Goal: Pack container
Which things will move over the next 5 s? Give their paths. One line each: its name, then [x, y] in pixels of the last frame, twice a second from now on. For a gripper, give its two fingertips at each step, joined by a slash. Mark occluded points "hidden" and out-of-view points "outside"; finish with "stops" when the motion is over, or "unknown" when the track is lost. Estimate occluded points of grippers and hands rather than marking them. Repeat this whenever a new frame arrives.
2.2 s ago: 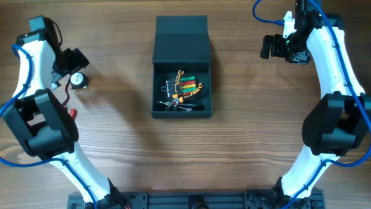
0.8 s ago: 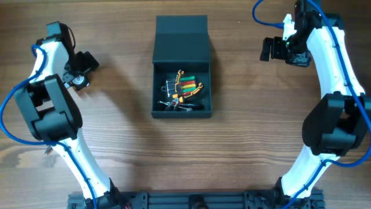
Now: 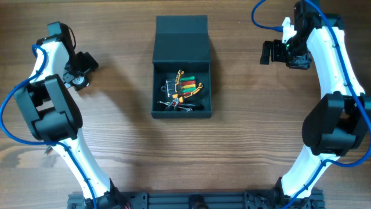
round black tape measure: [79, 81] [82, 80] [83, 80] [84, 81] hidden hidden hidden hidden [161, 87] [161, 96] [161, 96]
robot's left gripper: [75, 84]/[94, 70] [77, 84]/[92, 73] [79, 84]/[91, 76] [80, 85]/[91, 78] [94, 67]/[107, 62] [156, 50]/[171, 59] [163, 68]/[175, 77] [162, 78]/[173, 86] [157, 75]/[179, 90] [157, 74]/[179, 89] [102, 43]/[136, 52]

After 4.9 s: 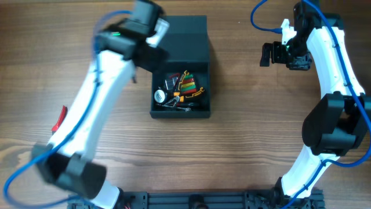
robot's left gripper: [131, 47]/[160, 63] [31, 113]/[48, 78] [61, 132]/[49, 103] [79, 136]/[62, 116] [74, 133]/[53, 117] [81, 133]/[62, 118] [83, 133]/[65, 120] [86, 135]/[70, 122] [83, 132]/[74, 125] [81, 131]/[77, 128] [79, 129]/[78, 129]

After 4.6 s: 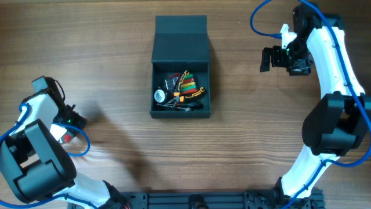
red-handled snips: [64, 131] [63, 124] [63, 110] [90, 73] [147, 61] [172, 72] [178, 78] [181, 80] [182, 79] stops
robot's left gripper: [80, 130]/[77, 128] [79, 129]/[78, 129] [73, 115]/[73, 114] [95, 74]/[95, 74] [140, 73]/[140, 74] [155, 63]/[156, 64] [161, 72]/[161, 73] [168, 72]/[168, 73] [169, 73]/[170, 74] [168, 66]/[171, 79] [168, 64]/[172, 78]

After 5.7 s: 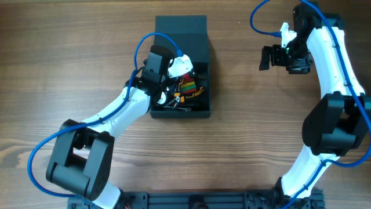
red-handled snips: [183, 74] [183, 73] [183, 74] [183, 80] [181, 85] stops
robot's left gripper: [163, 56]/[168, 68] [147, 56]/[156, 68] [153, 56]/[160, 67] [163, 69]/[172, 81] [166, 83]/[176, 91] [150, 76]/[168, 81] [119, 45]/[127, 42] [137, 50]/[137, 50] [145, 55]/[145, 55] [150, 53]/[150, 53] [153, 45]/[153, 45]
robot's right gripper: [261, 68]/[287, 72] [260, 68]/[286, 72] [260, 68]/[286, 72] [260, 68]/[286, 72] [260, 67]/[286, 71] [259, 66]/[286, 69] [257, 63]/[257, 63] [234, 54]/[234, 54] [222, 63]/[223, 63] [221, 55]/[221, 55] [215, 52]/[215, 52]

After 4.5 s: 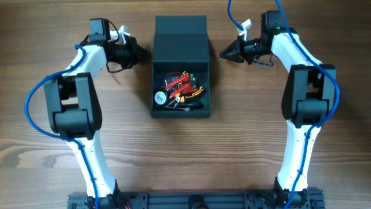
dark box with hinged lid: [181, 67] [181, 66] [181, 66] [181, 66] [182, 66] [185, 64] [188, 61] [188, 62] [187, 72] [185, 86] [185, 89]
robot's left gripper: [150, 53]/[150, 53] [153, 45]/[153, 45] [155, 52]/[155, 52] [158, 44]/[158, 44] [164, 46]/[164, 46] [163, 39]/[163, 39] [165, 41]/[165, 41] [165, 39]/[165, 39] [166, 36]/[166, 36] [157, 49]/[157, 49] [136, 55]/[137, 55]
robot's right gripper: [221, 55]/[221, 55] [215, 52]/[215, 52] [208, 49]/[208, 49] [204, 47]/[204, 47] [204, 50]/[204, 50] [208, 55]/[208, 55] [211, 52]/[211, 52] [213, 43]/[213, 43] [214, 43]/[214, 43] [222, 53]/[223, 53] [249, 40]/[249, 40]

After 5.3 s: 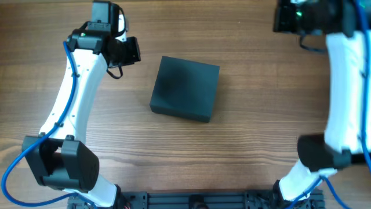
robot's left gripper: [133, 56]/[133, 56] [150, 56]/[150, 56] [162, 62]/[162, 62] [164, 67]/[164, 67] [164, 68]/[164, 68] [165, 69]/[165, 69] [161, 62]/[161, 62] [126, 45]/[127, 45] [121, 46]/[121, 46] [125, 48]/[125, 48] [125, 49]/[125, 49]
robot's right gripper: [275, 20]/[275, 20] [228, 47]/[228, 47] [199, 79]/[199, 79] [197, 95]/[198, 95] [199, 106]/[199, 106] [199, 108]/[199, 108] [200, 104]/[201, 104] [200, 86]/[200, 86] [181, 106]/[181, 106] [191, 124]/[191, 124] [197, 126]/[198, 126]

